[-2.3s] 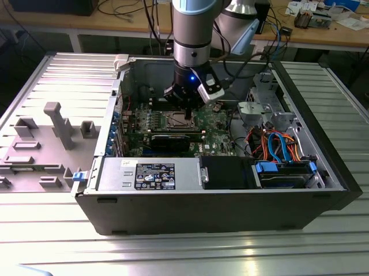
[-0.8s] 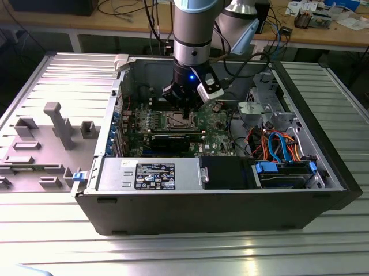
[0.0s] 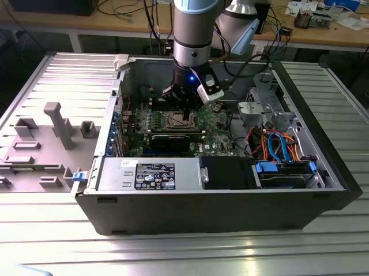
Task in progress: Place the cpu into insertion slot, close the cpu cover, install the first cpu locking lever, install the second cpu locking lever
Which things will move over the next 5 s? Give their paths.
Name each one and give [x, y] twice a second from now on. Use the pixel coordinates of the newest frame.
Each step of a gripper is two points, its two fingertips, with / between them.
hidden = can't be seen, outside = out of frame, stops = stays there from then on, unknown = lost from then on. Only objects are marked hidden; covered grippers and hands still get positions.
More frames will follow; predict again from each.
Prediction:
gripper: [186, 117]/[186, 117] [185, 119]/[185, 119] [184, 120]/[184, 120] [181, 121]/[181, 121] [179, 123]/[179, 123] [179, 123]/[179, 123] [179, 123]/[178, 123] [178, 123]/[178, 123] [177, 123]/[177, 123] [175, 123]/[175, 123] [174, 125]/[173, 125]

